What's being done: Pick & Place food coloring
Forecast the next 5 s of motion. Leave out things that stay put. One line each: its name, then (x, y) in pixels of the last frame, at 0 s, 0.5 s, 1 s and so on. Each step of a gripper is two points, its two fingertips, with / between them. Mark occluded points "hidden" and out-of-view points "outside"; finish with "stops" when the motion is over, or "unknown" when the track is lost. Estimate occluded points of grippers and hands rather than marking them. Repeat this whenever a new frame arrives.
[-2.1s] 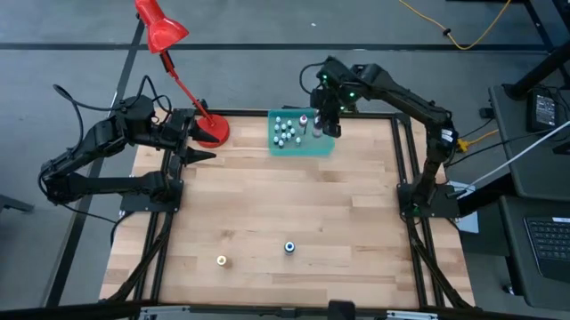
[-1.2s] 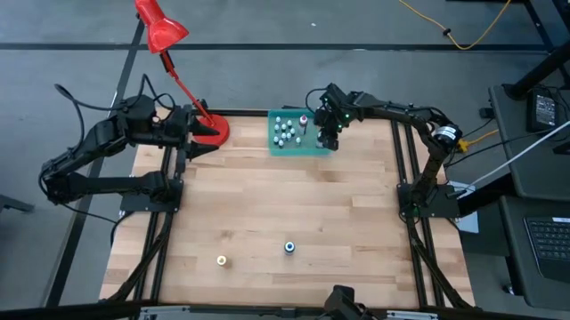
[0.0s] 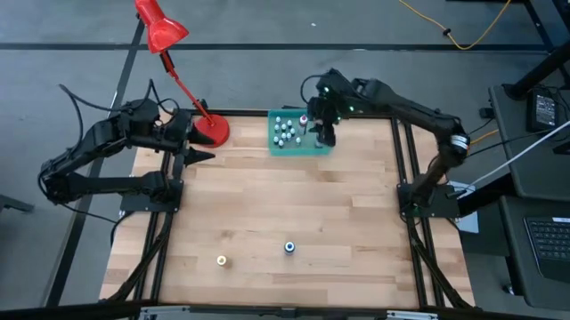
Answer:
yellow food coloring bottle: (223, 261) (223, 261) (223, 261) (223, 261) (223, 261) (223, 261) (222, 261) (223, 257) (232, 234) (245, 206) (251, 195)
robot's left gripper: (217, 143)/(216, 155) (219, 188)/(217, 197) (224, 227)/(222, 235) (221, 258)/(222, 265) (205, 249)/(210, 263) (210, 254)/(215, 271) (222, 254)/(228, 272) (227, 254)/(231, 263) (235, 242)/(237, 247) (250, 205)/(250, 210) (258, 191)/(258, 196)
robot's right gripper: (310, 132)/(310, 122) (310, 148)/(312, 137) (313, 157)/(314, 146) (312, 163)/(312, 152) (312, 163)/(311, 152) (312, 162)/(312, 152) (312, 162)/(312, 152) (312, 162)/(312, 152) (306, 168)/(305, 158) (285, 182)/(280, 167) (259, 181)/(256, 167)

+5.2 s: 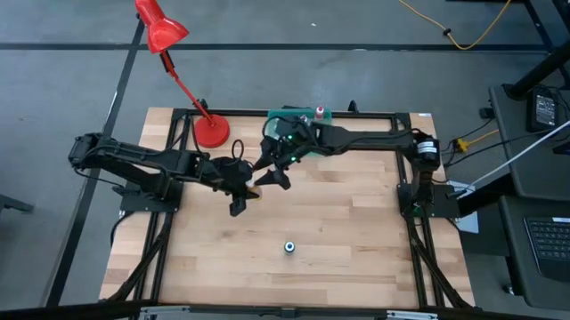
yellow food coloring bottle: (254, 191) (255, 189) (256, 188) (257, 186) (266, 174) (295, 135) (316, 113) (321, 116) (320, 123) stops
robot's left gripper: (258, 191)/(259, 196) (259, 190)/(260, 194) (261, 186)/(262, 191) (261, 184)/(262, 193) (235, 173)/(238, 182) (230, 166)/(232, 177) (229, 162)/(232, 173) (227, 152)/(232, 162) stops
robot's right gripper: (255, 185)/(252, 172) (252, 186)/(250, 173) (251, 184)/(249, 174) (250, 182)/(249, 176) (259, 175)/(258, 169) (288, 135)/(288, 128) (312, 111)/(314, 105) (320, 113)/(323, 108) (317, 120)/(319, 115) stops

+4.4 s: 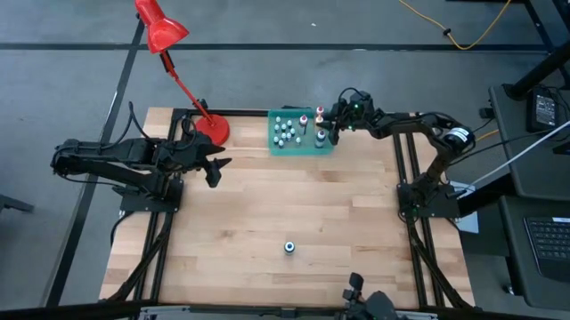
robot's left gripper: (226, 150)/(232, 159) (226, 149)/(232, 158) (225, 148)/(231, 158) (226, 149)/(232, 158) (245, 172)/(246, 183) (259, 195)/(255, 206) (271, 214)/(268, 229) (283, 236)/(281, 252) (292, 244)/(291, 260) (296, 243)/(295, 259) (292, 245)/(291, 258)
robot's right gripper: (316, 123)/(318, 118) (317, 122)/(319, 117) (317, 124)/(319, 117) (323, 112)/(327, 103) (348, 103)/(353, 92) (350, 125)/(354, 114) (345, 157)/(345, 144) (345, 169)/(344, 157) (346, 176)/(345, 165) stops

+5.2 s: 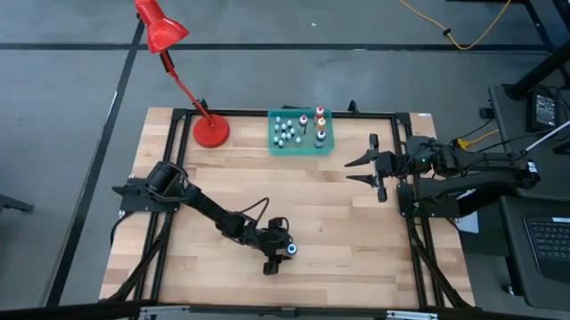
blue food coloring bottle: (291, 250) (294, 228) (296, 206) (298, 188) (298, 188) (297, 187) (297, 187) (297, 188) (298, 185) (300, 173) (302, 156)
robot's left gripper: (292, 246)/(291, 258) (296, 250)/(296, 257) (297, 209)/(297, 214) (298, 189)/(299, 194) (298, 189)/(298, 195) (298, 188)/(298, 194) (298, 190)/(298, 195) (299, 189)/(299, 195) (299, 190)/(299, 195) (296, 188)/(296, 198) (272, 176)/(273, 190)
robot's right gripper: (346, 177)/(345, 167) (346, 177)/(345, 167) (337, 195)/(332, 181) (310, 200)/(307, 183) (295, 190)/(294, 174) (298, 190)/(297, 181) (297, 191)/(296, 183) (295, 192)/(294, 182) (297, 190)/(296, 183) (298, 189)/(297, 182) (298, 152)/(299, 145)

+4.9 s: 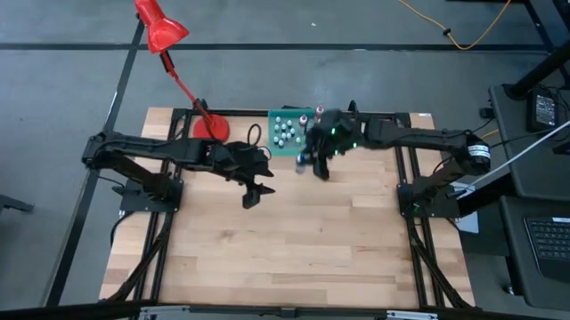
blue food coloring bottle: (301, 164) (304, 125) (304, 125) (304, 126) (305, 128) (306, 130) stops
robot's left gripper: (274, 177)/(275, 192) (269, 167)/(269, 182) (245, 130)/(248, 145) (240, 120)/(244, 134) (240, 119)/(244, 133) (241, 118)/(245, 132) (246, 120)/(249, 133) stops
robot's right gripper: (299, 167)/(299, 160) (301, 119)/(304, 114) (299, 122)/(302, 117) (302, 123)/(305, 118) (300, 129)/(303, 124) (303, 128)/(306, 123) (302, 126)/(306, 122) (303, 125)/(306, 121) (303, 129)/(306, 124) (302, 128)/(306, 123) (301, 115)/(305, 109)

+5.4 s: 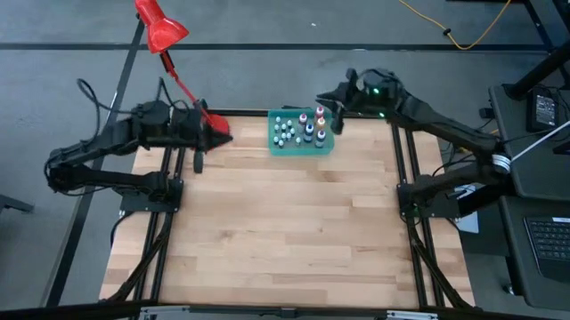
robot's left gripper: (233, 134)/(233, 136) (237, 164)/(237, 164) (210, 160)/(210, 160) (225, 167)/(225, 167) (227, 176)/(227, 176) stops
robot's right gripper: (315, 99)/(316, 95) (312, 122)/(312, 122) (311, 124)/(311, 123) (309, 139)/(309, 139) (327, 166)/(327, 166) (372, 176)/(372, 176) (361, 186)/(361, 186) stops

